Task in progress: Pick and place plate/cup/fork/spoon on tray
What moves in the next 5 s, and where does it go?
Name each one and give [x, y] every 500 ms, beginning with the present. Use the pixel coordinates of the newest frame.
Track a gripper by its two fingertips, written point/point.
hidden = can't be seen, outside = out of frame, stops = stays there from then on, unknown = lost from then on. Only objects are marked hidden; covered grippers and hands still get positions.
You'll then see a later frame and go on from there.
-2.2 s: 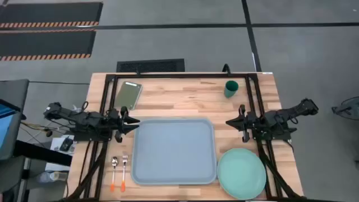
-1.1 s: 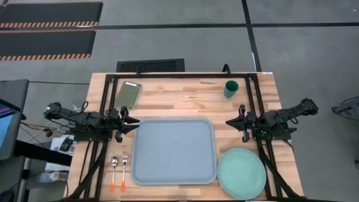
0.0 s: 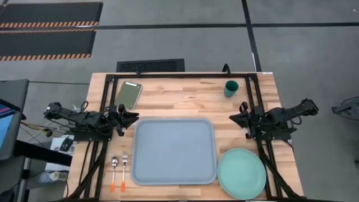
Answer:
robot's left gripper: [139, 114]/[139, 117] [136, 109]/[136, 111] [138, 124]/[139, 126] [128, 144]/[130, 147] [121, 142]/[123, 148] [123, 142]/[124, 151] [125, 143]/[125, 153] [126, 147]/[125, 157] [125, 148]/[125, 158] [125, 149]/[125, 156] [125, 153]/[125, 153]
robot's right gripper: [231, 117]/[230, 116] [233, 108]/[233, 107] [231, 110]/[231, 109] [230, 112]/[230, 110] stops

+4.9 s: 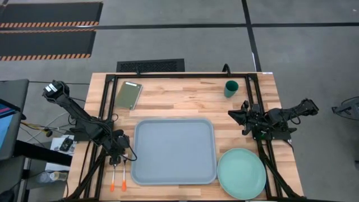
orange-handled fork: [125, 172] [125, 173] [129, 173] [133, 172] [150, 165] [168, 158] [181, 154] [189, 154] [192, 155] [190, 157] [189, 157]
robot's left gripper: [125, 151]/[125, 153] [124, 154]/[124, 155] [121, 157]/[121, 157] [128, 155]/[128, 155] [141, 144]/[141, 144] [167, 136]/[167, 136] [187, 137]/[187, 137] [191, 135]/[191, 135] [190, 136]/[190, 136] [190, 135]/[189, 137] [191, 132]/[190, 133]

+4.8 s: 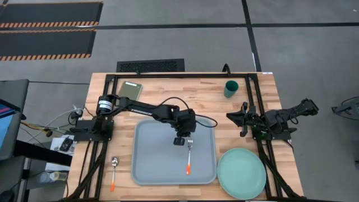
orange-handled spoon: [113, 173] [113, 173] [113, 173] [113, 173] [113, 173] [113, 173] [112, 175] [116, 177] [128, 176] [147, 162] [167, 152]
robot's left gripper: [190, 135]/[190, 136] [184, 129]/[183, 134] [139, 140]/[140, 147] [117, 145]/[119, 152] [114, 151]/[115, 157] [114, 154]/[115, 161] [114, 157]/[114, 158] [119, 161]/[119, 161] [123, 166]/[123, 166] [143, 146]/[143, 146] [163, 135]/[163, 135]

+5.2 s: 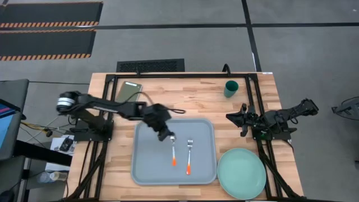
orange-handled spoon: [173, 150] [193, 152] [199, 151] stops
robot's left gripper: [172, 134]/[172, 134] [195, 137]/[195, 137] [198, 134]/[198, 134] [196, 137]/[196, 137] [197, 138]/[197, 138] [197, 138]/[197, 139] [197, 136]/[198, 138] [198, 133]/[200, 138] [200, 113]/[200, 121] [181, 96]/[181, 104] [174, 93]/[175, 101]
robot's right gripper: [226, 116]/[226, 115] [226, 116]/[226, 115] [226, 116]/[226, 115] [226, 116]/[226, 115] [226, 116]/[226, 115] [226, 116]/[226, 115] [226, 116]/[226, 115] [226, 116]/[226, 115] [228, 114]/[228, 112] [241, 88]/[245, 85] [223, 94]/[226, 90]

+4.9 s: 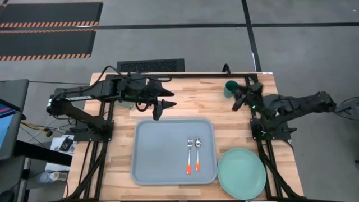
green cup: [231, 89] [231, 89] [231, 89] [231, 89] [227, 89] [220, 90] [212, 90] [200, 93] [182, 99] [171, 103] [171, 102]
robot's left gripper: [174, 94]/[175, 102] [182, 93]/[184, 99] [184, 96]/[185, 102] [175, 96]/[176, 102] [164, 93]/[165, 100] [153, 93]/[154, 99] [152, 94]/[153, 100] [152, 93]/[153, 99] [146, 94]/[147, 99] stops
robot's right gripper: [229, 87]/[233, 84] [226, 105]/[229, 104] [238, 92]/[242, 91] [234, 86]/[243, 84] [233, 87]/[241, 86] [232, 87]/[236, 86] [226, 89]/[227, 89] [196, 88]/[196, 88] [177, 97]/[177, 97] [174, 98]/[175, 97] [172, 100]/[176, 97]

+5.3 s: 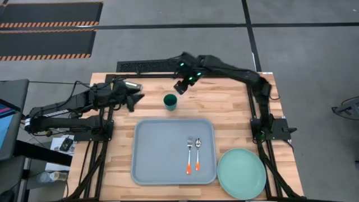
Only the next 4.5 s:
green cup: [171, 102] [171, 102] [171, 102] [170, 102] [162, 107] [148, 116] [143, 122] stops
robot's left gripper: [141, 90]/[145, 94] [161, 90]/[166, 94] [164, 91]/[168, 96] [166, 94]/[167, 95] [164, 96]/[164, 96] [142, 111]/[142, 111] [141, 115]/[141, 115] stops
robot's right gripper: [177, 89]/[182, 85] [203, 80]/[208, 76] [205, 85]/[210, 80] stops

